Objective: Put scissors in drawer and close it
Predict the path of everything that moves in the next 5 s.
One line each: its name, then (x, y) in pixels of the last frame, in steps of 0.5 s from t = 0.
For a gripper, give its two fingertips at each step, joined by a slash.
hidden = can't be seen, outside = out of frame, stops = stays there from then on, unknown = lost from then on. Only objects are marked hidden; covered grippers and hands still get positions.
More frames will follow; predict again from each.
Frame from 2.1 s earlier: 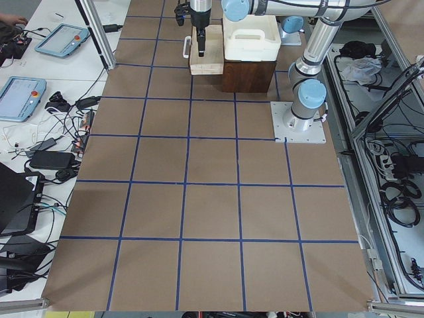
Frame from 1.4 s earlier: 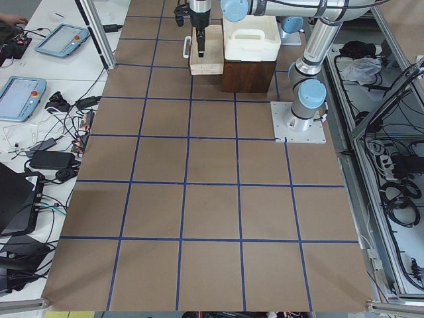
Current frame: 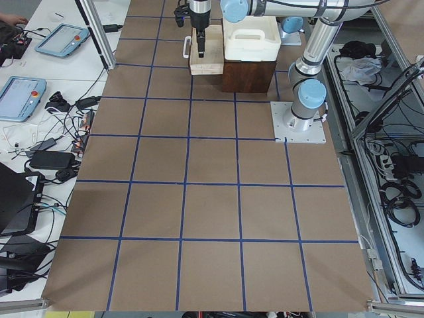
right gripper: outside outside outside outside outside (205, 5)/(215, 5) (205, 6)/(214, 6) (205, 9)/(214, 9) (206, 11)/(213, 11) stops

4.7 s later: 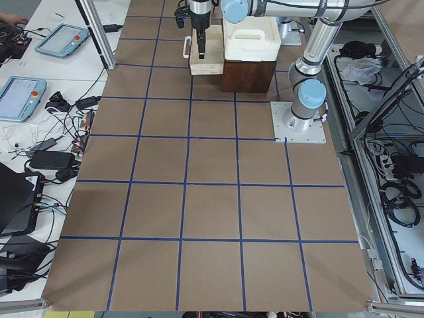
right gripper: (207, 13)/(212, 13) (207, 12)/(211, 12) (206, 11)/(210, 11) (205, 10)/(208, 10) (203, 8)/(206, 8) (201, 7)/(204, 7) (199, 7)/(203, 7) (199, 14)/(202, 14) (198, 20)/(202, 20) (198, 27)/(202, 27) (199, 34)/(203, 34)

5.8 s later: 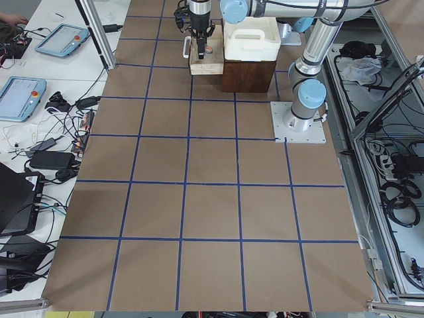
left gripper: (201, 59)/(201, 56) (201, 59)/(201, 56) (201, 59)/(201, 56) (198, 59)/(198, 56) (194, 60)/(194, 57) (190, 61)/(190, 57) (186, 62)/(186, 58) (182, 62)/(182, 59) (178, 63)/(178, 60) (180, 63)/(180, 60) (182, 63)/(182, 60)

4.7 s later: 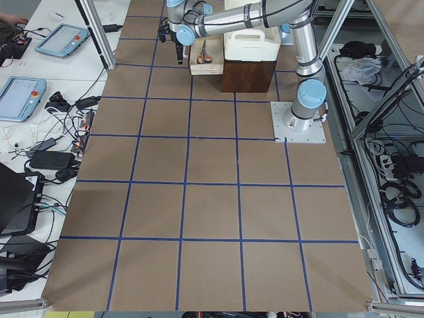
orange-handled scissors: (204, 54) (205, 54) (207, 54) (207, 54) (207, 54) (207, 54) (209, 54) (210, 54) (212, 54) stops
wooden drawer with white handle: (206, 50) (208, 50) (209, 50) (210, 50) (210, 50) (211, 50) (212, 50) (214, 50) (215, 50) stops
left gripper: (180, 64)/(180, 60) (183, 63)/(183, 60) (186, 63)/(185, 60) (187, 63)/(187, 59) (188, 62)/(188, 59) (190, 62)/(189, 58) (191, 61)/(190, 58) (192, 61)/(191, 58) (193, 61)/(193, 58) (195, 61)/(195, 58) (197, 61)/(197, 58)

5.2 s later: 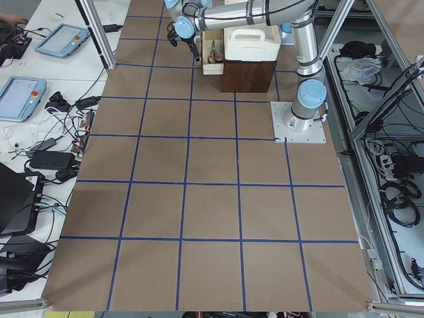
wooden drawer with white handle: (219, 50) (220, 50) (221, 50) (222, 50) (223, 50) (225, 50) (227, 50) (230, 50) (233, 50) stops
left gripper: (198, 61)/(197, 58) (198, 61)/(197, 58) (198, 61)/(197, 58) (198, 62)/(198, 59) (201, 63)/(200, 60) (204, 63)/(203, 60) (207, 63)/(206, 60) (210, 62)/(210, 59) (214, 61)/(213, 59) (217, 60)/(216, 58) (218, 61)/(217, 58)

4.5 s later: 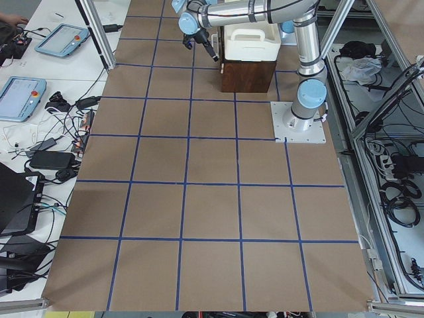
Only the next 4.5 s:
left gripper: (217, 60)/(217, 58) (218, 61)/(217, 58) (218, 62)/(218, 59) (219, 62)/(218, 59) (219, 62)/(218, 60) (203, 61)/(202, 58) (186, 59)/(186, 56) (175, 54)/(175, 52) (177, 56)/(177, 53) (181, 59)/(181, 56)

